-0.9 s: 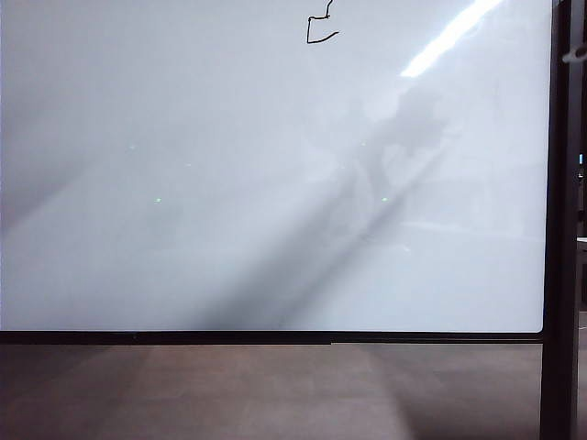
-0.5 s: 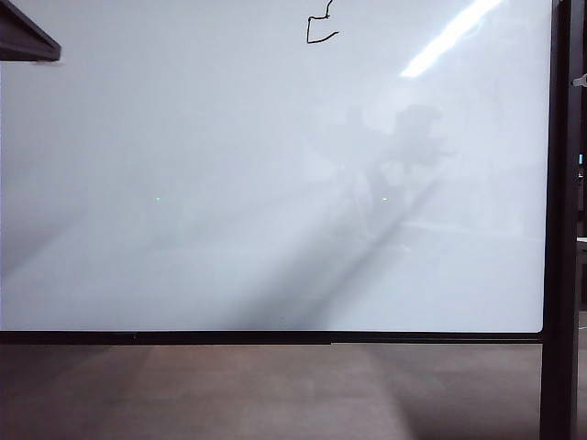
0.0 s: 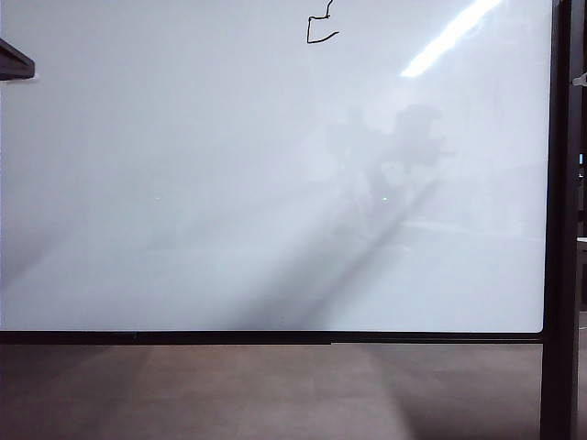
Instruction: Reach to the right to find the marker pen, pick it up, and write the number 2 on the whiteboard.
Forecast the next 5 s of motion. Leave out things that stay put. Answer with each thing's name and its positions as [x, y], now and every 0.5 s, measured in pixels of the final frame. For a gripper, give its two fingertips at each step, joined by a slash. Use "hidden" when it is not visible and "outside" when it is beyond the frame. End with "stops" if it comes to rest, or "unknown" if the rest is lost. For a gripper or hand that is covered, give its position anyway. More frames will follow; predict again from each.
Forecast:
left gripper: [35, 69]/[32, 77] [16, 107]/[14, 116] outside outside outside outside outside outside outside outside outside

